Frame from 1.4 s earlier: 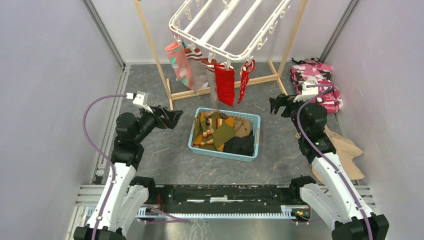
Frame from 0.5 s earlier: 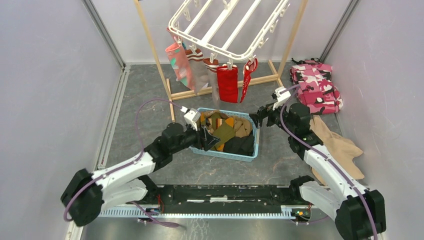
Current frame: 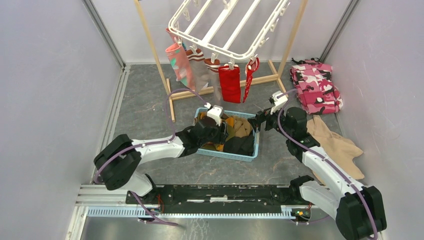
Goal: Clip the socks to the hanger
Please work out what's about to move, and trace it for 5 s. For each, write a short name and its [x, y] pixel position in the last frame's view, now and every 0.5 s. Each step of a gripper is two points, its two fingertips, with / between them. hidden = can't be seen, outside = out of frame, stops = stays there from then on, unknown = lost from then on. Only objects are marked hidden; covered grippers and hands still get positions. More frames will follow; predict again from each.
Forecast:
olive striped sock: [220, 133] [220, 131] [220, 130] [219, 128] [219, 125] [219, 122] [220, 123] [222, 129] [223, 133] [220, 133] [211, 131]
robot's left gripper: [218, 131]/[227, 134] [223, 129]/[223, 129] [216, 120]/[216, 120] [223, 122]/[223, 122] [224, 116]/[224, 116] [220, 113]/[220, 113] [209, 129]/[211, 133] [204, 132]/[207, 135] [211, 127]/[212, 125] [219, 126]/[219, 126] [210, 128]/[210, 128]
robot's right gripper: [248, 119]/[263, 110] [248, 119]/[263, 110] [243, 125]/[255, 110] [227, 141]/[235, 120] [224, 132]/[236, 115] [227, 124]/[231, 119] [230, 111]/[230, 111] [230, 117]/[230, 117] [227, 120]/[227, 120] [223, 124]/[223, 124] [233, 126]/[244, 107]

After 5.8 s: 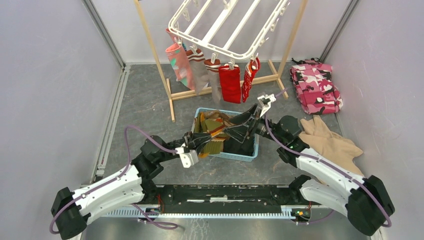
olive striped sock: [212, 136] [213, 135] [219, 134] [228, 131] [243, 122] [256, 115] stops
white clip hanger: [229, 20] [229, 20] [229, 20] [229, 20] [229, 20] [229, 20] [229, 20] [227, 20] [220, 19] [213, 19] [207, 19]
wooden hanger stand: [222, 57] [222, 57] [222, 57] [222, 57] [222, 57] [222, 57] [222, 57] [221, 57] [215, 55] [209, 54] [204, 54]
robot's left gripper: [217, 134]/[217, 134] [218, 135]/[218, 135] [216, 136]/[216, 136] [205, 120]/[216, 140] [161, 100]/[174, 98] [162, 100]/[172, 96] [170, 113]/[174, 111] [171, 113]/[172, 112] [165, 110]/[166, 110] [156, 101]/[158, 101] [150, 93]/[152, 93]
robot's right gripper: [223, 129]/[228, 120] [222, 129]/[219, 125] [223, 125]/[222, 124] [234, 117]/[234, 117] [255, 102]/[255, 102] [262, 98]/[262, 98] [263, 98]/[263, 98] stops

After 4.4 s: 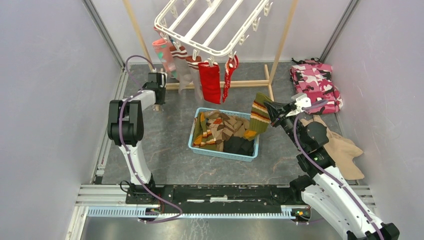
olive striped sock: [259, 115] [259, 116] [259, 116] [258, 117] [251, 119] [239, 121] [229, 125] [223, 130] [218, 134] [215, 132] [211, 131]
white clip hanger: [213, 19] [207, 19] [202, 19] [197, 19] stops
wooden hanger stand: [210, 54] [205, 54] [199, 53] [195, 53] stops
robot's left gripper: [157, 102]/[158, 102] [151, 94]/[152, 94] [146, 96]/[153, 95] [141, 87]/[153, 84] [137, 100]/[153, 94] [167, 106]/[178, 116] [201, 119]/[205, 139] [208, 120]/[213, 135] [209, 121]/[212, 130] [211, 124]/[211, 124] [203, 121]/[203, 121]
robot's right gripper: [266, 100]/[266, 100] [265, 100]/[265, 100] [264, 100]/[264, 100] [263, 101]/[263, 101] [254, 105]/[254, 105] [238, 107]/[238, 107] [221, 118]/[221, 118] [213, 121]/[213, 121] [212, 121]/[212, 121] [213, 122]/[212, 119] [220, 100]/[225, 80]

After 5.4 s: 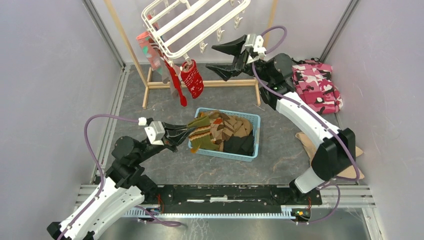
robot's left gripper: [197, 125]/[197, 125] [196, 126]/[196, 126] [196, 126]/[196, 126] [196, 126]/[196, 126] [196, 126]/[196, 126] [196, 126]/[196, 126] [197, 126]/[197, 126] [197, 126]/[197, 126] [197, 126]/[197, 126] [197, 123]/[197, 123] [202, 105]/[202, 105]
robot's right gripper: [207, 64]/[213, 47] [203, 56]/[208, 40] [201, 52]/[207, 36] [199, 48]/[204, 33] [198, 46]/[203, 32] [199, 41]/[201, 36] [199, 45]/[202, 35] [198, 48]/[203, 33] [198, 45]/[201, 34] [199, 41]/[201, 37] [201, 41]/[202, 37]

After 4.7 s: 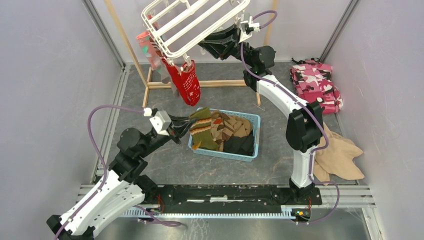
olive striped sock: [202, 129] [203, 123] [204, 119] stops
robot's left gripper: [198, 117]/[198, 117] [202, 105]/[202, 105] [200, 104]/[200, 104] stops
robot's right gripper: [199, 41]/[201, 37] [201, 43]/[203, 36] [200, 45]/[203, 34] [200, 46]/[204, 33] [199, 44]/[202, 32] [197, 45]/[200, 32] [198, 48]/[201, 35] [200, 52]/[203, 38] [204, 59]/[207, 43] [201, 55]/[203, 41] [199, 48]/[201, 34]

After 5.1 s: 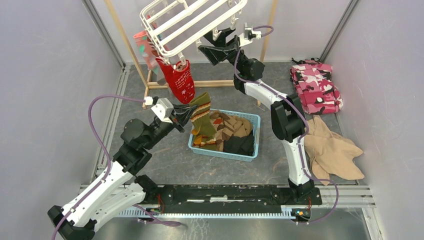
olive striped sock: [201, 117] [201, 117] [201, 117] [201, 116] [201, 116] [201, 116] [201, 116] [200, 112] [200, 104] stops
robot's left gripper: [198, 104]/[198, 104] [198, 104]/[198, 104] [198, 104]/[198, 104] [197, 104]/[197, 104] [197, 104]/[197, 104] [197, 104]/[197, 104] [197, 104]/[197, 104] [196, 96]/[196, 96] [194, 89]/[194, 89] stops
robot's right gripper: [199, 47]/[201, 32] [195, 47]/[196, 33] [195, 46]/[196, 32] [194, 45]/[195, 31] [194, 46]/[195, 31] [194, 44]/[195, 31] [194, 40]/[194, 35] stops

